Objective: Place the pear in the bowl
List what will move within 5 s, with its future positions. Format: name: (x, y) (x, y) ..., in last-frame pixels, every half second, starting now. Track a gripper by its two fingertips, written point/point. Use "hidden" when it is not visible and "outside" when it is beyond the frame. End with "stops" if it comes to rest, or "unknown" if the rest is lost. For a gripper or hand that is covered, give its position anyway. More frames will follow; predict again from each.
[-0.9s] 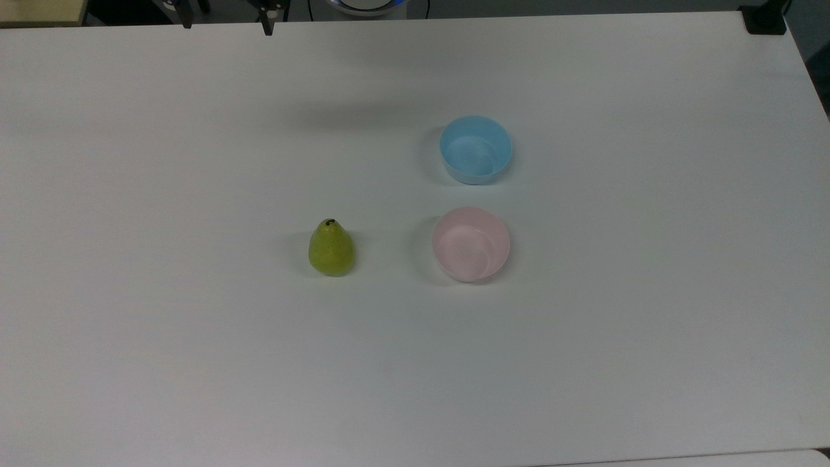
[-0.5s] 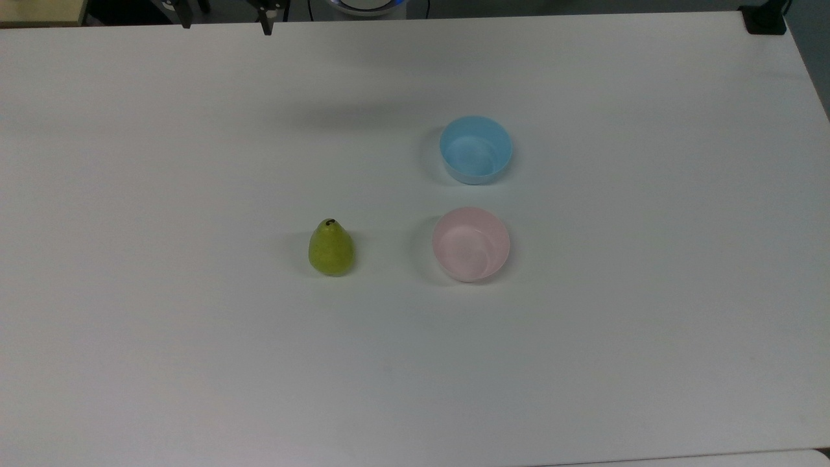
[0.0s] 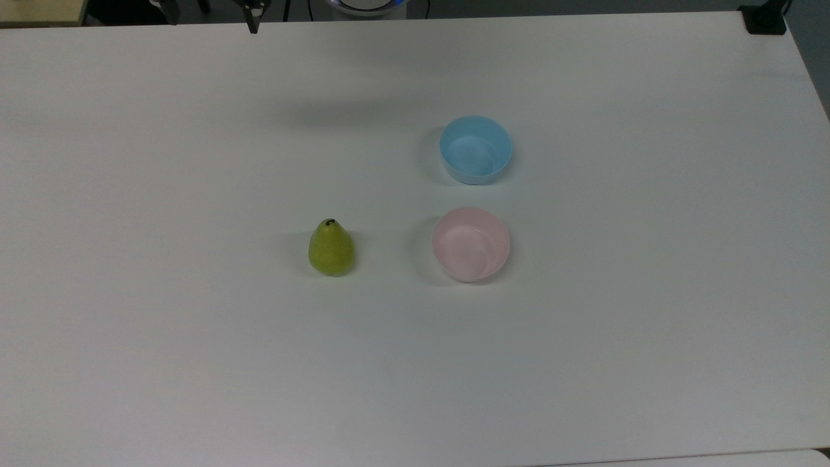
green pear: (331, 249) (331, 249) (331, 249) (331, 249) (331, 249) (332, 250) (327, 248) (371, 237) (445, 230) (476, 246) (475, 250)
gripper: (180, 21)/(253, 29) (196, 26)/(268, 32) (256, 76)/(326, 74) (294, 176)/(359, 172) (300, 224)/(360, 220) (310, 241)/(359, 237) (310, 245)/(349, 243) (336, 228)/(378, 224) (429, 223)/(468, 216) (464, 238)/(500, 232) (439, 232)/(500, 226)

